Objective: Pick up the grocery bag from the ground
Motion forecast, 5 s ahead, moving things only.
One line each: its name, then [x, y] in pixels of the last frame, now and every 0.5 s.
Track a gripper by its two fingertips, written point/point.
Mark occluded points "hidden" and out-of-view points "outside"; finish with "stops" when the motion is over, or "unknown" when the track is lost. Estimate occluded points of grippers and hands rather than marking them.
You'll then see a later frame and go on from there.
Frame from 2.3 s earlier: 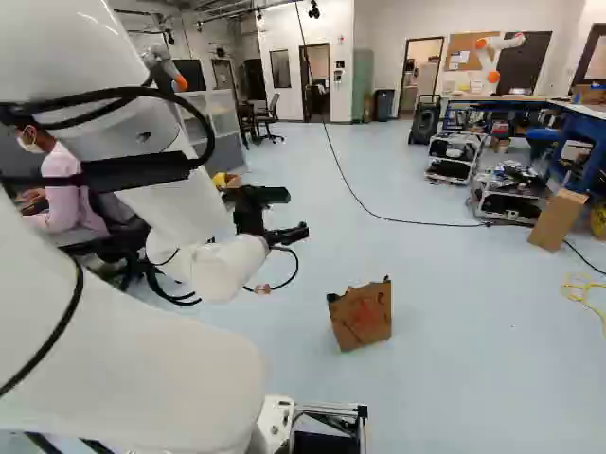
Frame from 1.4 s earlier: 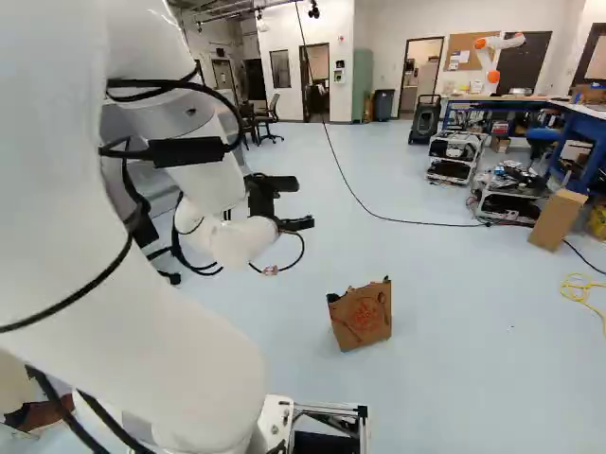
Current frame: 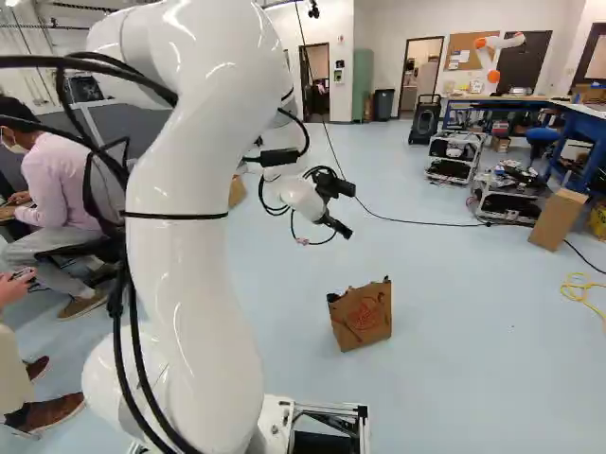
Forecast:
robot's right gripper: [321, 223]/[349, 237] [324, 227]/[348, 245] [332, 231]/[351, 252] [337, 241]/[351, 265] [346, 252]/[359, 276] [355, 266]/[371, 288] [356, 276]/[372, 299] [359, 286]/[373, 309] [359, 291]/[372, 311] [364, 300]/[366, 303] [365, 301]/[366, 302]

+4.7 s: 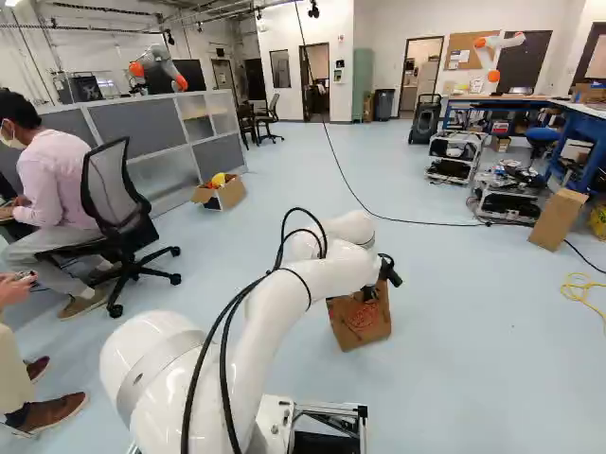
brown paper grocery bag: [360, 315] [361, 315] [366, 315] [370, 314] [378, 308] [388, 289] [388, 267] [382, 244] [372, 239] [362, 234] [349, 230]
robot's right gripper: [365, 301]/[365, 302] [367, 301]/[368, 302] [372, 304]/[373, 305] [372, 306]/[373, 307] [382, 294]/[383, 295] [389, 278]/[390, 279] [385, 256]/[386, 257] [375, 231]/[376, 232] [367, 230]/[368, 231] [359, 226]/[360, 227] [344, 220]/[345, 221]

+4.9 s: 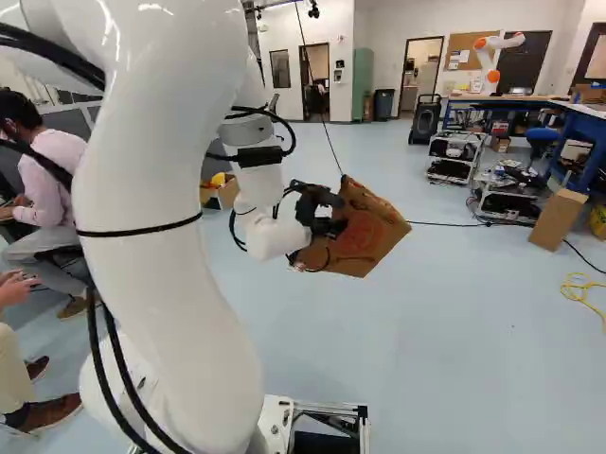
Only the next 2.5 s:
brown paper grocery bag: [353, 230] [332, 230] [310, 230] [294, 232] [289, 234] [286, 235]
robot's right gripper: [348, 222]/[349, 222] [325, 217]/[327, 217] [303, 218]/[305, 218] [289, 221]/[291, 221] [284, 223]/[285, 223] [284, 223]/[285, 223]

